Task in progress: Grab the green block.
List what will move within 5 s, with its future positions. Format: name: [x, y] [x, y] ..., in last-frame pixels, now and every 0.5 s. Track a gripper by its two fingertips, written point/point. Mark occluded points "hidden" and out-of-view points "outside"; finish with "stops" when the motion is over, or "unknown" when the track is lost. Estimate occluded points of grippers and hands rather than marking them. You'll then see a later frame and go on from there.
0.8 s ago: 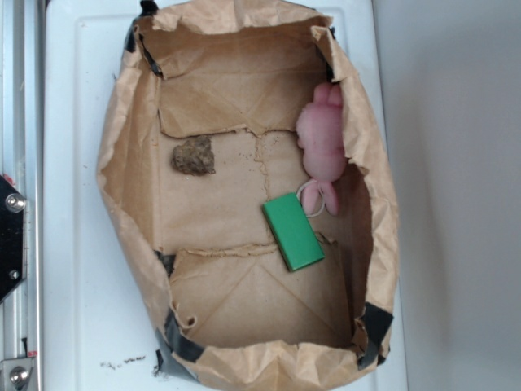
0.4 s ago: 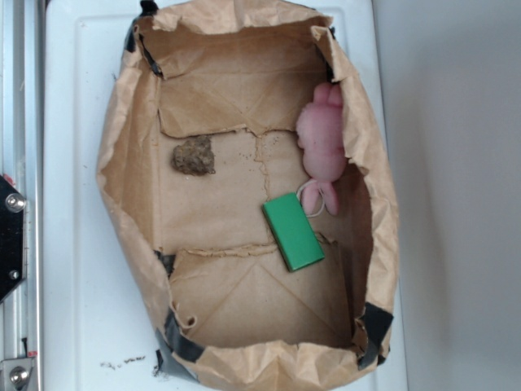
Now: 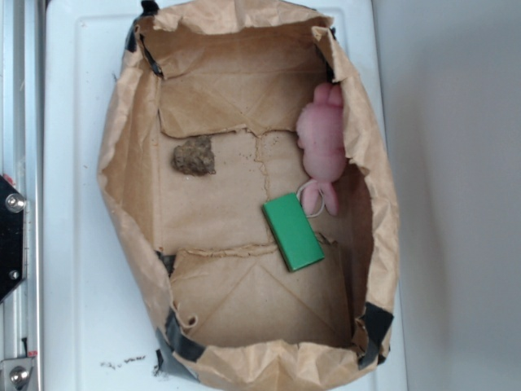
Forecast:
green block: [293, 232] [293, 232] [293, 232] [293, 232] [293, 232] [293, 232] [293, 232] [301, 230] stops
black robot gripper: outside outside outside [269, 236]/[278, 134] [208, 235]/[238, 147] [210, 236]/[242, 152] [222, 241]/[253, 159] [271, 243]/[297, 166] [285, 242]/[310, 165] [280, 237]/[308, 160] [258, 235]/[288, 158]

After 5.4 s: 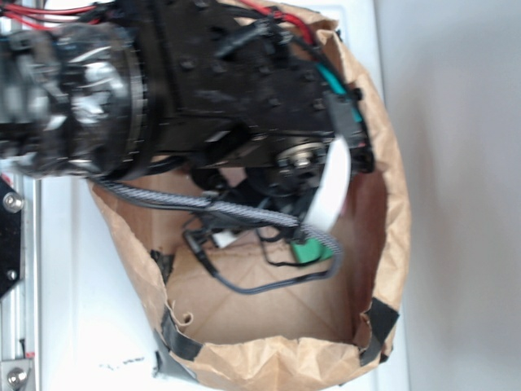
green block: [304, 229] [304, 229] [304, 229] hidden hidden hidden hidden hidden hidden hidden [221, 134]
black robot gripper: [223, 238]/[254, 161] [224, 246]/[259, 169] [242, 253]/[278, 179] [257, 261]/[296, 190] [260, 263]/[300, 194] [274, 252]/[309, 209] [278, 249]/[309, 215] [277, 250]/[306, 216] [270, 242]/[295, 201] [252, 221]/[271, 161] [235, 200]/[247, 122]

